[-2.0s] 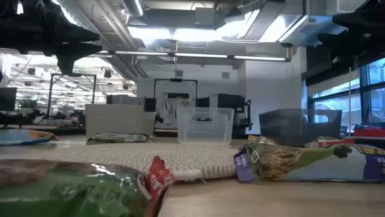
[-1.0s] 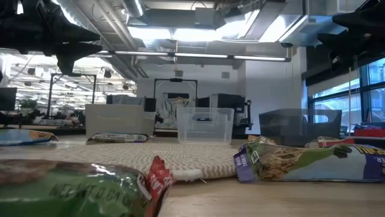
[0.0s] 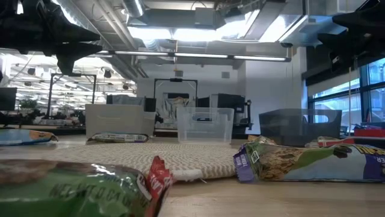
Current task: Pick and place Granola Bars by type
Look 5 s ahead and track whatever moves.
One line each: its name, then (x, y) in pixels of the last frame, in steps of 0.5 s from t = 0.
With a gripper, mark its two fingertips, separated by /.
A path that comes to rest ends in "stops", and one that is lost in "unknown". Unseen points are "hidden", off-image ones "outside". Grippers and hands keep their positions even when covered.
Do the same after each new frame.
robot's left gripper: (102, 49)/(100, 40) (102, 49)/(100, 39) (102, 49)/(100, 39) (102, 49)/(100, 39) (103, 52)/(103, 45) (103, 53)/(103, 48) stops
robot's right gripper: (333, 21)/(318, 37) (333, 21)/(318, 37) (332, 17)/(317, 36) (310, 12)/(305, 29) (300, 63)/(313, 75) (314, 125)/(336, 131) (311, 130)/(333, 135) (308, 129)/(332, 135) (303, 128)/(332, 135) (301, 133)/(338, 142) (307, 151)/(346, 157)

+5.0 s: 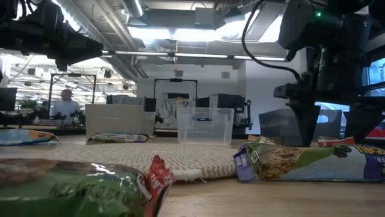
red and white granola bar: (340, 143) (343, 143) (342, 141) (317, 112) (286, 75) (288, 87) (289, 111) (290, 131) (290, 135) stops
robot's right gripper: (307, 151)/(346, 157) (327, 156)/(346, 157) (332, 150)/(345, 151) (300, 128)/(308, 131) (268, 61)/(272, 65) (287, 95)/(291, 96) (291, 121)/(296, 121) (289, 128)/(293, 128) (282, 118)/(295, 118) (252, 75)/(267, 81) (237, 72)/(254, 85)

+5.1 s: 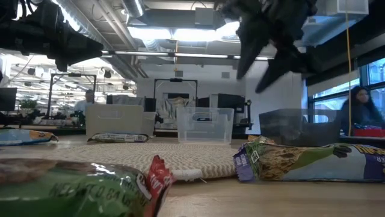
orange and white granola bar: (263, 143) (263, 143) (263, 143) (272, 144) (273, 136) (243, 98) (207, 70) (206, 98) (206, 113) (206, 117) (204, 124)
robot's right gripper: (240, 83)/(258, 95) (246, 139)/(280, 149) (251, 153)/(281, 158) (265, 156)/(282, 159) (270, 156)/(280, 157) (225, 90)/(231, 94) (203, 66)/(207, 69) (201, 100)/(205, 102) (198, 115)/(202, 116) stops

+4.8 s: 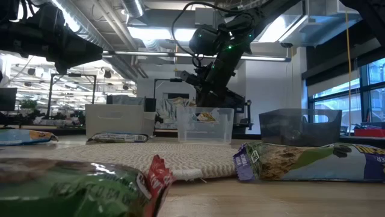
orange and white granola bar: (206, 118) (202, 134) stops
dark granola bar with white label: (119, 138) (119, 138) (119, 138) (119, 138) (119, 138) (119, 138) (119, 138) (119, 138) (118, 137) (116, 137) (119, 130)
robot's left gripper: (103, 57)/(103, 52) (103, 52)/(103, 46) (103, 52)/(103, 45) (104, 53)/(102, 38) (106, 42)/(103, 21) (138, 48)/(136, 42) (162, 96)/(156, 95) (151, 131)/(145, 136) (146, 141)/(140, 145) (144, 141)/(141, 143) (156, 91)/(156, 90)
robot's right gripper: (197, 115)/(202, 117) (195, 101)/(204, 104) (229, 58)/(235, 62) (268, 37)/(271, 42) (280, 30)/(282, 37) (281, 32)/(283, 38) (280, 39)/(283, 44) (277, 53)/(280, 58) (277, 55)/(280, 59) (277, 55)/(280, 59) (279, 57)/(282, 61)

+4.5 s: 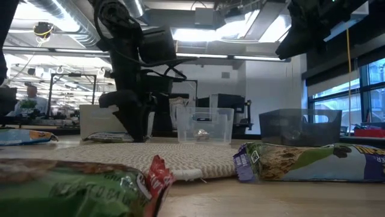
dark granola bar with white label: (116, 137) (119, 130) (121, 122) (123, 116) hidden hidden hidden hidden hidden hidden hidden
robot's left gripper: (144, 141)/(141, 143) (156, 91)/(156, 90) (147, 86)/(151, 84) (132, 115)/(137, 114) (129, 117)/(135, 117) (129, 114)/(138, 113) (92, 84)/(96, 86) (71, 102)/(76, 104) (80, 112)/(87, 112) (78, 99)/(84, 98) (101, 61)/(103, 52)

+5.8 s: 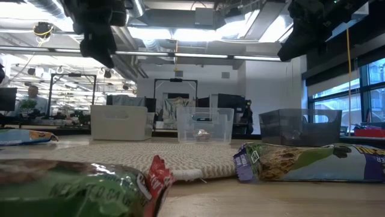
robot's left gripper: (113, 68)/(114, 52) (113, 76)/(115, 63) (115, 76)/(116, 63) (132, 61)/(127, 45) (131, 58)/(124, 40) (129, 56)/(121, 38) stops
robot's right gripper: (279, 57)/(281, 61) (277, 50)/(281, 59) outside/(286, 24) (351, 20)/(374, 42) outside outside outside outside outside outside outside

